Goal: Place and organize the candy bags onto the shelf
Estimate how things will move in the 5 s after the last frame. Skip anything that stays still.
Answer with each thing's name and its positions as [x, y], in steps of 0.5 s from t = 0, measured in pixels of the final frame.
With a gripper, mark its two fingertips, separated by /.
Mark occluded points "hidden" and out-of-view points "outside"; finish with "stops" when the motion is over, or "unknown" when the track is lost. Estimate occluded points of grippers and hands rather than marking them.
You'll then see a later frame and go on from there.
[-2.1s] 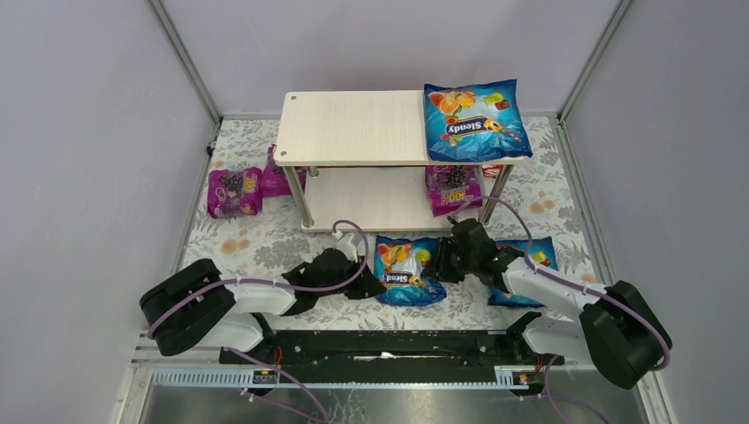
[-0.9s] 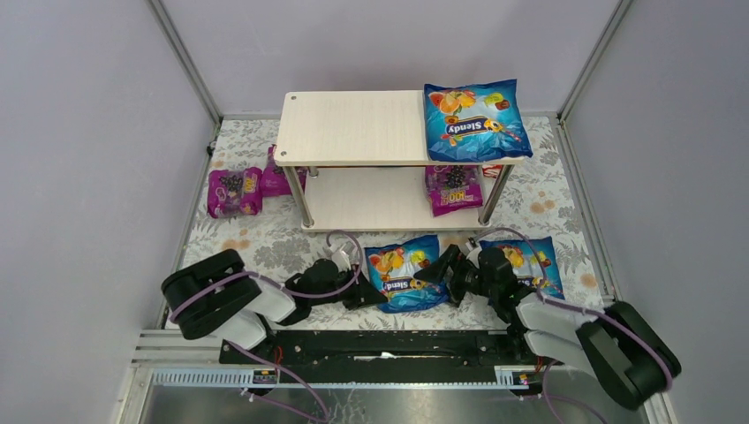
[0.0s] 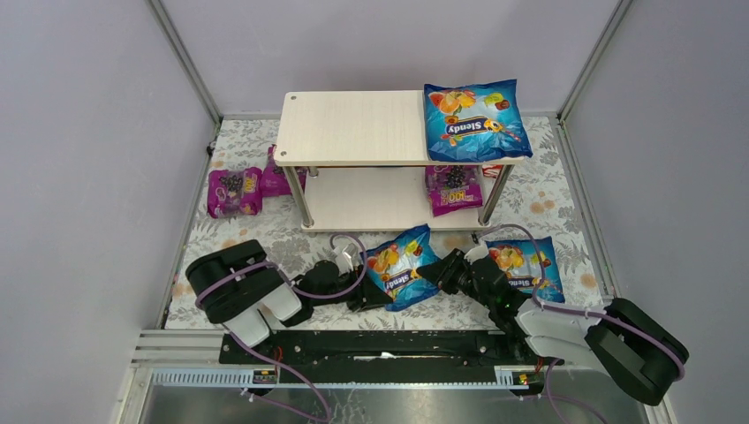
blue Slendy candy bag: [403, 268] [410, 269] [426, 284] [411, 232] [390, 144] [392, 116] [402, 105] [403, 105] [399, 114] [405, 117] [409, 118]
robot's left gripper: [390, 301]/[394, 299] [377, 268]/[394, 269] [318, 193]/[350, 201] [253, 178]/[290, 179] [247, 183]/[284, 183] [252, 184]/[289, 186] [252, 184]/[289, 186] [259, 184]/[297, 186] [265, 183]/[303, 186] [269, 182]/[307, 186] [272, 182]/[310, 186]
robot's right gripper: [418, 269]/[420, 270] [422, 270]/[425, 271] [427, 284]/[430, 283] [425, 232]/[426, 229] [392, 129]/[396, 129] [388, 103]/[394, 104] [400, 96]/[405, 97] [411, 99]/[415, 101] [411, 110]/[414, 113] [416, 110]/[433, 118] [443, 124]/[457, 129]

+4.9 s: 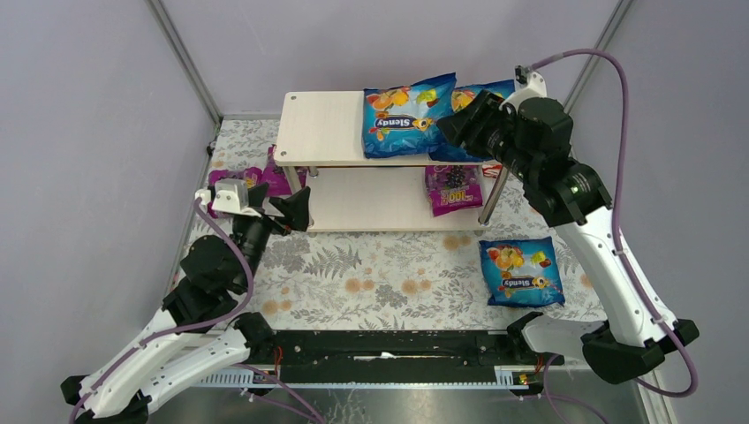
blue Slendy candy bag: [522, 273] [522, 273] [522, 273] [522, 273] [522, 273] [515, 272] [475, 270] [404, 285] [399, 284] [397, 283] [393, 283]
robot's left gripper: [271, 182]/[309, 186] [275, 181]/[313, 185] [276, 181]/[314, 185] [276, 180]/[313, 183] [276, 180]/[314, 183] [279, 180]/[316, 184] [285, 180]/[322, 185] [302, 193]/[335, 195] [346, 257]/[369, 256] [357, 289]/[380, 287] [360, 275]/[381, 276]
robot's right gripper: [439, 121]/[456, 127] [458, 136]/[463, 137] [464, 163]/[499, 165] [486, 238]/[516, 251] [494, 239]/[524, 259] [502, 243]/[528, 265] [455, 245]/[476, 263] [384, 264]/[406, 275] [419, 265]/[444, 272] [417, 300]/[437, 306] [407, 308]/[418, 310]

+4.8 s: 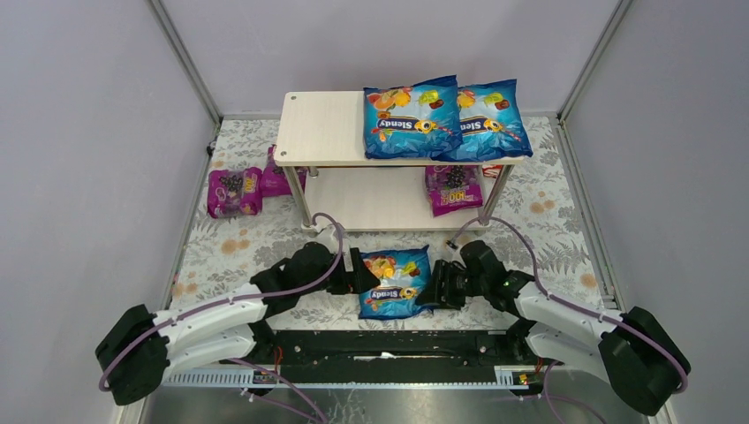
robot's left gripper: [357, 281]/[379, 280] [376, 286]/[393, 294] [402, 304]/[415, 323] [405, 308]/[413, 323] [405, 296]/[417, 315] [407, 298]/[414, 309] [412, 296]/[412, 296] [414, 286]/[414, 286] [418, 287]/[418, 287] [419, 285]/[425, 293] [388, 259]/[408, 281]
robot's right gripper: [415, 302]/[426, 306] [407, 296]/[426, 299] [438, 280]/[462, 288] [435, 283]/[458, 291] [432, 284]/[455, 293] [424, 285]/[443, 297] [413, 274]/[431, 291] [401, 269]/[414, 287] [401, 270]/[411, 286] [408, 273]/[413, 280] [416, 274]/[421, 279]

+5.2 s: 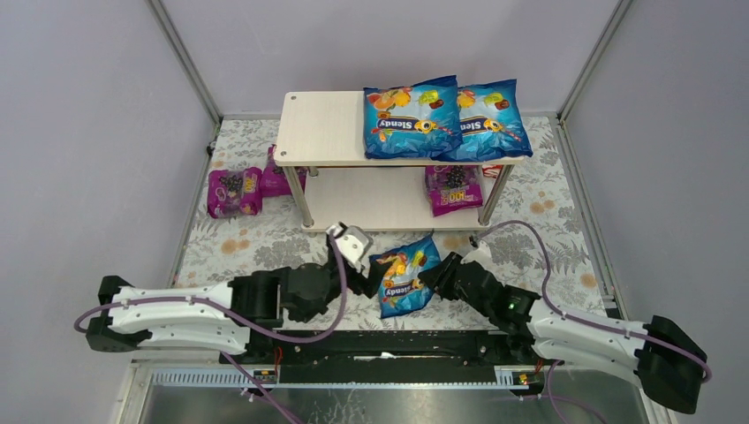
blue Slendy candy bag: [405, 276] [414, 278] [393, 263] [354, 184] [321, 117] [319, 113] [319, 111] [320, 115] [321, 119] [322, 123] [325, 125]
robot's left gripper: [366, 239]/[391, 260] [311, 220]/[344, 234] [243, 208]/[275, 209] [249, 210]/[284, 212] [259, 211]/[294, 215] [262, 212]/[297, 217] [262, 211]/[297, 217] [265, 212]/[302, 218] [268, 212]/[305, 219] [270, 212]/[307, 219] [276, 212]/[313, 220]
robot's right gripper: [420, 274]/[426, 277] [427, 275]/[433, 275] [402, 267]/[405, 264] [360, 170]/[365, 166] [315, 114]/[324, 114] [315, 98]/[323, 100] [316, 92]/[325, 94] [327, 102]/[335, 103] [327, 104]/[335, 105] [328, 116]/[349, 117] [347, 124]/[388, 115]

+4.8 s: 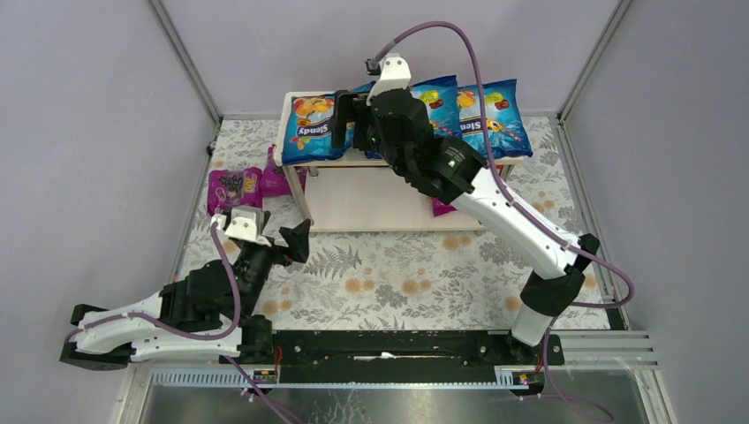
purple grape candy bag: [283, 173] [283, 173] [283, 173] [283, 173] [283, 173] [283, 173] [283, 173] [283, 172] [271, 200] [272, 231] [310, 251]
robot's left gripper: [272, 212]/[309, 219] [300, 215]/[340, 228] [357, 247]/[389, 262] [336, 257]/[367, 259] [281, 242]/[310, 226] [261, 221]/[275, 192] [282, 195]/[283, 175] [283, 184]/[283, 183] [256, 194]/[256, 194] [249, 229]/[249, 229] [303, 256]/[303, 256]
robot's right gripper: [331, 120]/[370, 115] [397, 178]/[433, 159] [421, 262]/[450, 249] [404, 259]/[432, 255] [406, 263]/[430, 254] [404, 261]/[428, 252] [404, 260]/[428, 251] [404, 262]/[428, 253] [403, 262]/[427, 253] [403, 258]/[427, 250] [404, 249]/[431, 245]

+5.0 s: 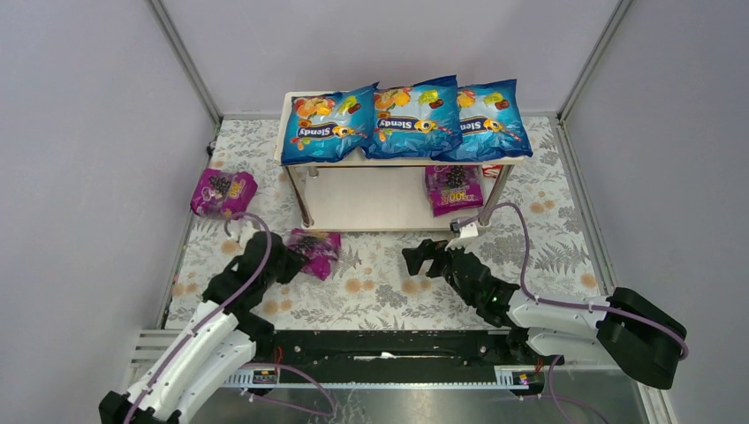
purple grape candy bag: [314, 252] [371, 263] [406, 269] [402, 269] [404, 267] [406, 267] [416, 269] stops
robot's left gripper: [306, 258]/[306, 258] [366, 281]/[366, 280] [377, 279]/[399, 276] [352, 258]/[378, 256] [348, 260]/[372, 256] [372, 281]/[389, 276] [398, 300]/[408, 296] [412, 304]/[414, 301] [424, 306]/[425, 305] [421, 299]/[421, 299] [417, 299]/[417, 298]
robot's right gripper: [404, 249]/[431, 245] [409, 252]/[435, 248] [406, 242]/[437, 241] [414, 279]/[441, 283] [427, 249]/[439, 253] [415, 259]/[439, 263] [420, 269]/[444, 274] [435, 275]/[456, 288] [431, 270]/[445, 289] [429, 262]/[443, 280] [439, 261]/[441, 264]

